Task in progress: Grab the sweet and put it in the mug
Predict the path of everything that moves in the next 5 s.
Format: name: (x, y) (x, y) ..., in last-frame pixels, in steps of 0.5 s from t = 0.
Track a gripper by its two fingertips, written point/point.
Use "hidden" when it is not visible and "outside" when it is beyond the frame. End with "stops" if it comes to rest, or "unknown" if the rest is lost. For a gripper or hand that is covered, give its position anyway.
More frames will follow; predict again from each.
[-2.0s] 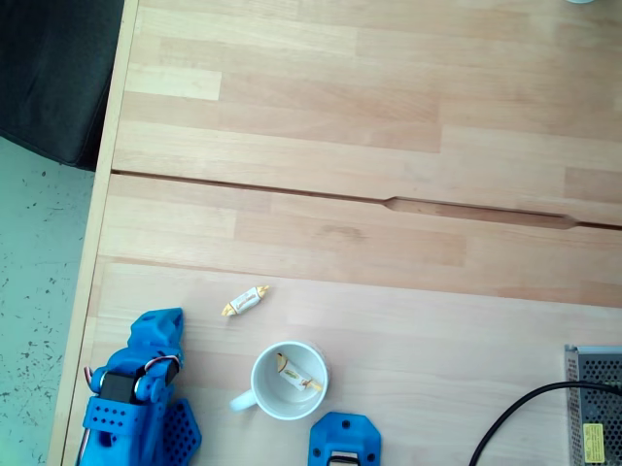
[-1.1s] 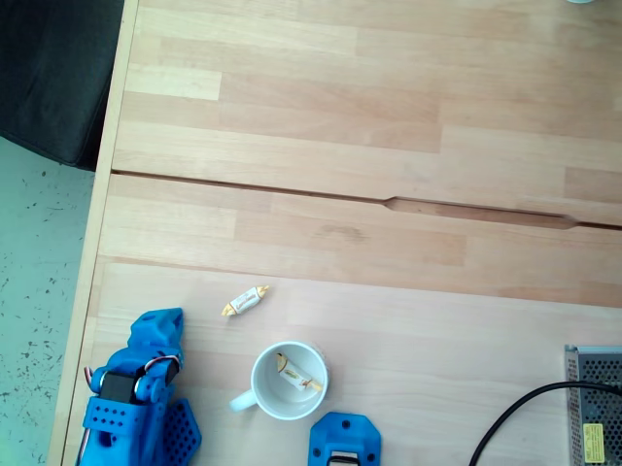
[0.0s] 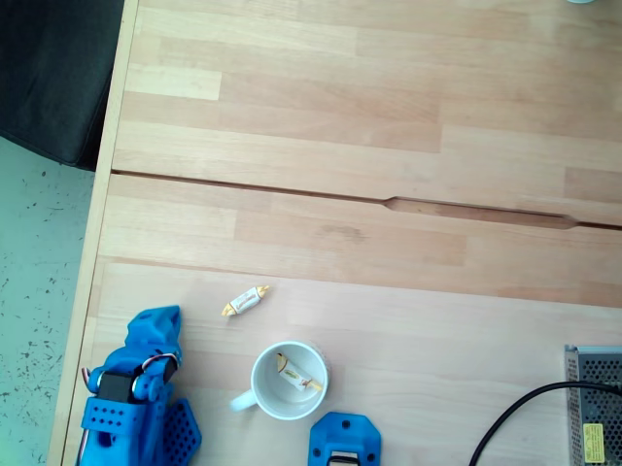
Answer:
blue robot gripper: (174, 314)/(178, 307) (156, 269)/(158, 263) (141, 270)/(143, 283) (151, 277)/(156, 282) (156, 279)/(162, 282) (155, 276)/(160, 279) (159, 281)/(163, 285) (174, 261)/(174, 292) (225, 239)/(212, 300) (225, 241)/(232, 298) (231, 260)/(252, 313)

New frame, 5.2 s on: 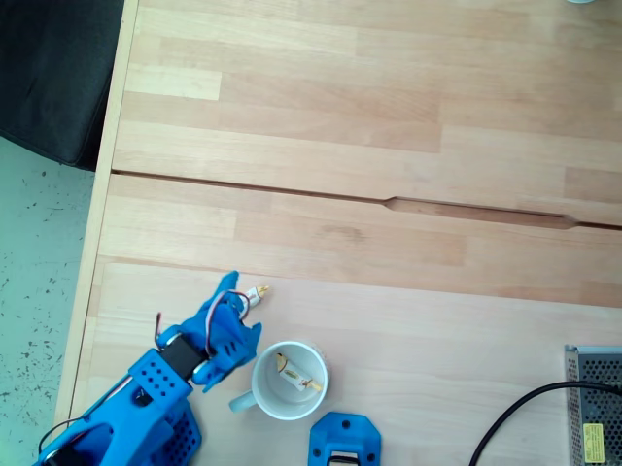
white and gold wrapped sweet: (246, 301) (246, 301) (246, 301) (246, 301) (246, 301) (246, 301) (249, 302) (257, 304) (259, 302) stops
blue robot gripper: (236, 272)/(260, 324) (236, 272)/(261, 323) (230, 278)/(261, 326) (238, 274)/(269, 321) (233, 280)/(264, 327) (229, 285)/(260, 331) (234, 295)/(258, 332) (245, 314)/(257, 331) (242, 315)/(253, 326) (232, 309)/(244, 319) (218, 293)/(243, 316)

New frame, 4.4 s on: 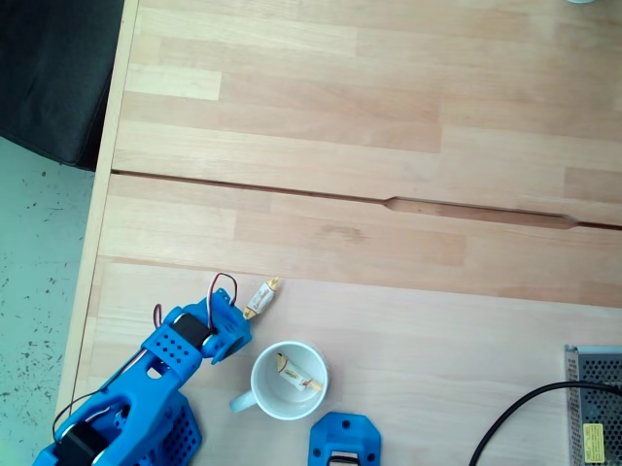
blue robot gripper: (234, 312)/(245, 319) (221, 296)/(243, 317) (208, 281)/(241, 315) (215, 268)/(251, 308) (222, 256)/(255, 303) (228, 247)/(250, 300) (241, 244)/(244, 303) (247, 247)/(237, 308) (253, 260)/(238, 317) (267, 264)/(245, 320) (270, 260)/(248, 316)

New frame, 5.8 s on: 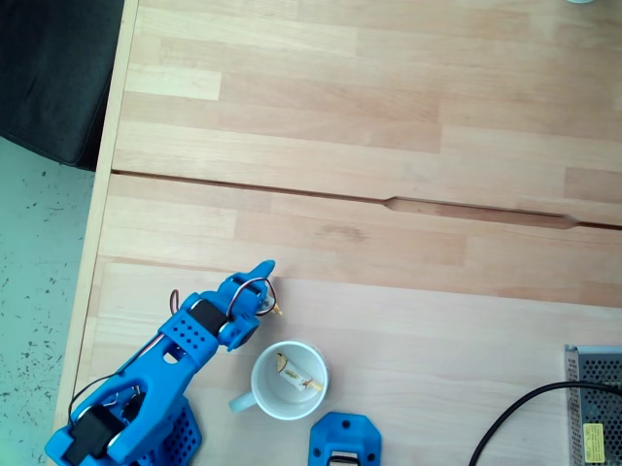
white and gold wrapped sweet: (260, 298) (260, 298) (260, 299) (260, 302) (260, 304) (269, 285) (283, 275) (302, 318) (309, 354) (300, 367) (283, 376)
blue robot gripper: (273, 261)/(252, 312) (273, 261)/(252, 312) (271, 267)/(252, 311) (267, 282)/(252, 311) (262, 296)/(253, 311) (271, 277)/(263, 291) (285, 263)/(278, 280) (308, 304)/(297, 323) (317, 339)/(305, 357) (308, 354)/(295, 371) (290, 361)/(278, 380)

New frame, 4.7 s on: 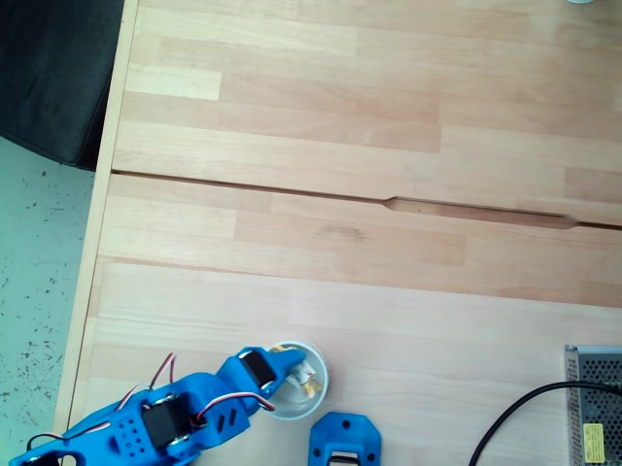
white and gold wrapped sweet: (296, 369) (276, 380) (275, 381) (275, 381) (275, 381) (281, 374) (289, 364) stops
blue robot gripper: (304, 356)/(291, 374) (283, 364)/(271, 383) (280, 366)/(269, 383) (279, 366)/(269, 383) (279, 366)/(269, 383) (283, 360)/(269, 383) (282, 350)/(264, 380) (259, 340)/(242, 366) (236, 330)/(221, 352) (212, 327)/(200, 349) (186, 309)/(178, 333)

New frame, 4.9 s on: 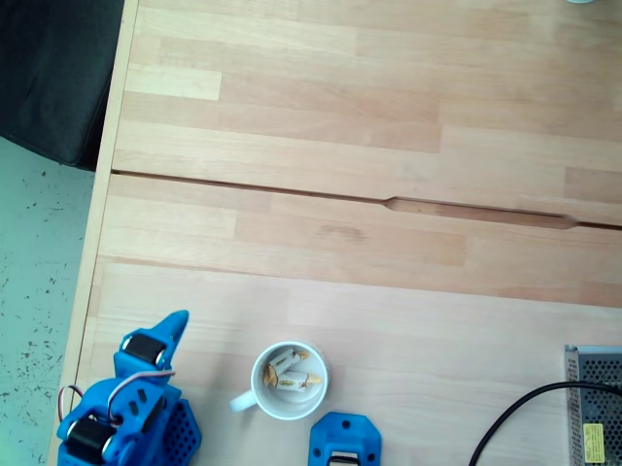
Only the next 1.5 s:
blue robot gripper: (187, 312)/(178, 335) (182, 290)/(176, 318) (181, 282)/(175, 311) (181, 282)/(175, 311)

